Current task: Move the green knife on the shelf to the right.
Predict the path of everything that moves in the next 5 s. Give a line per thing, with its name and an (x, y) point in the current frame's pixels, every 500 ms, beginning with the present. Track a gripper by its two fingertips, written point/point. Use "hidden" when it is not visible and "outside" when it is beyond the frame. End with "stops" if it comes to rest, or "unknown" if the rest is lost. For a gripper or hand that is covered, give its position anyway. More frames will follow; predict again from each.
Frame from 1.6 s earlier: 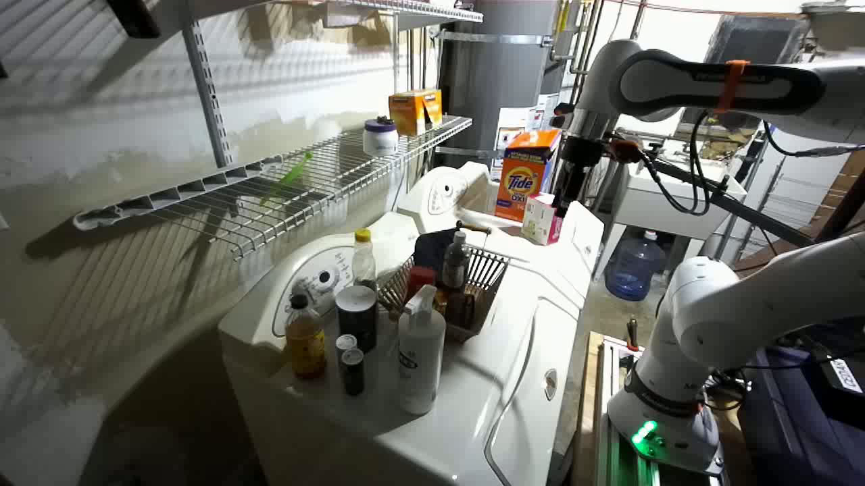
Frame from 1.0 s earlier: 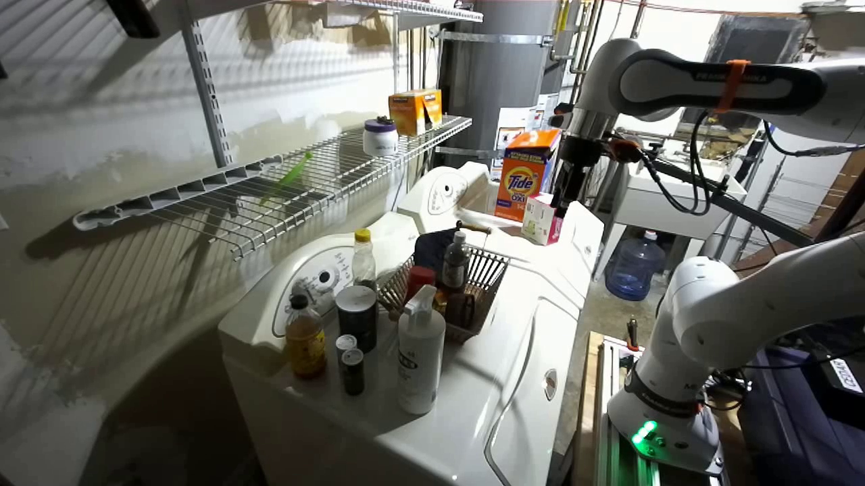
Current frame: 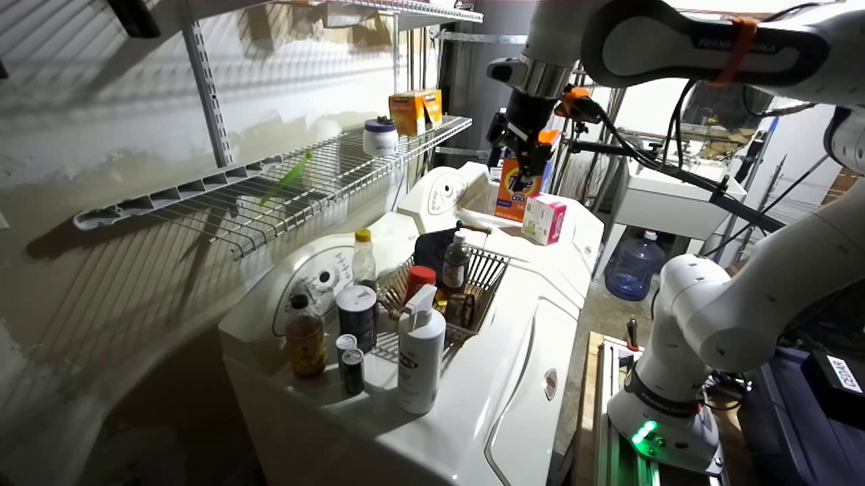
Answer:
gripper: (491, 166)/(514, 189) (437, 151)/(467, 176) (428, 148)/(458, 174) (418, 145)/(449, 172) (366, 142)/(398, 174) (340, 155)/(375, 184) (319, 141)/(352, 170) (299, 145)/(329, 174) (285, 146)/(315, 175) (286, 146)/(315, 175) (304, 148)/(328, 175)

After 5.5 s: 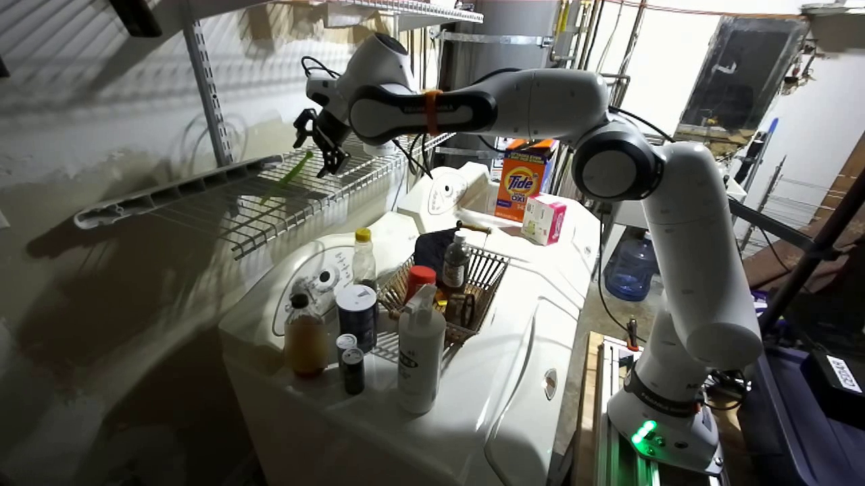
gripper: (297, 148)/(319, 176) (296, 151)/(308, 168) (300, 157)/(301, 158) (300, 157)/(301, 157) (303, 151)/(303, 152) (309, 141)/(310, 143) (300, 135)/(314, 152) (290, 142)/(315, 169) (288, 152)/(307, 171) (295, 163)/(300, 168) (300, 158)/(303, 161)

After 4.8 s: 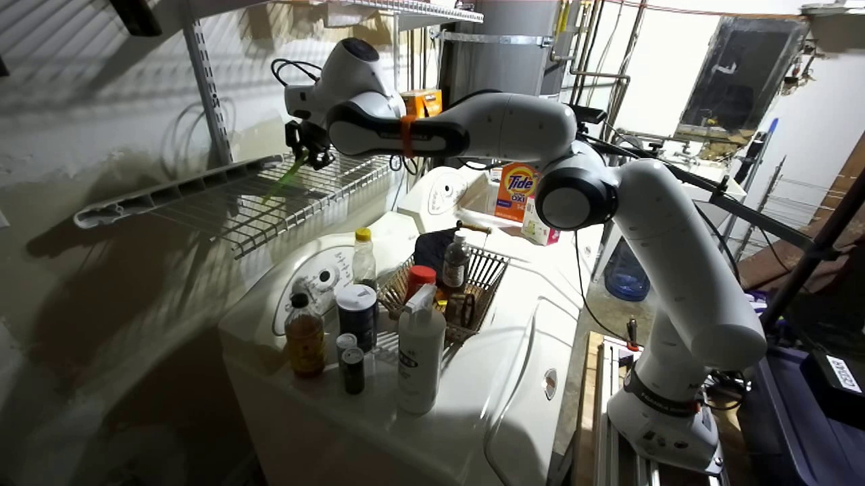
green plastic knife: (288, 175) (293, 165) (298, 156) (302, 153) (304, 148) (305, 142) (297, 150) (300, 151) (304, 152) (313, 154) (323, 155)
gripper: (297, 164)/(301, 166) (304, 148)/(307, 151) (312, 140)/(315, 143) (318, 137)/(321, 139) (313, 140)/(315, 143) (316, 135)/(319, 138) (314, 133)/(317, 136) (316, 134)/(319, 137) (323, 134)/(325, 137) (334, 142)/(336, 144) (346, 145)/(349, 148)

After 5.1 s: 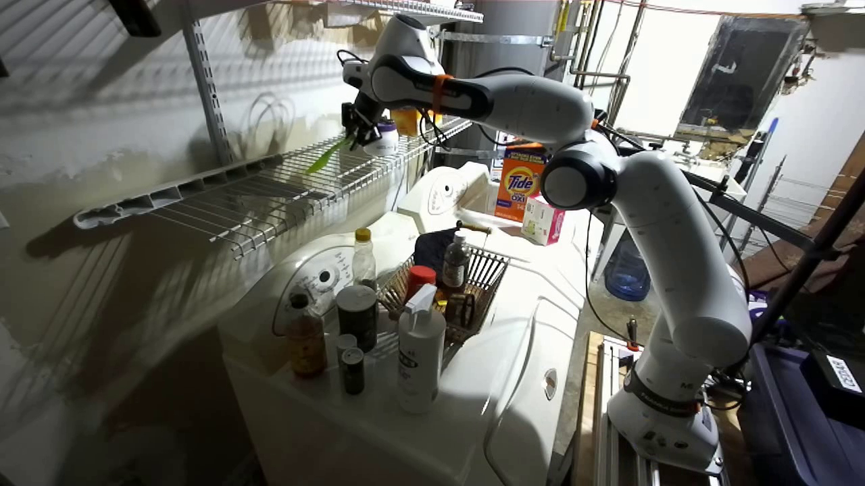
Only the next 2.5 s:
gripper: (347, 144)/(353, 150) (346, 137)/(362, 154) (340, 129)/(362, 152) (333, 111)/(345, 137) (346, 117)/(347, 138) (361, 127)/(354, 145)

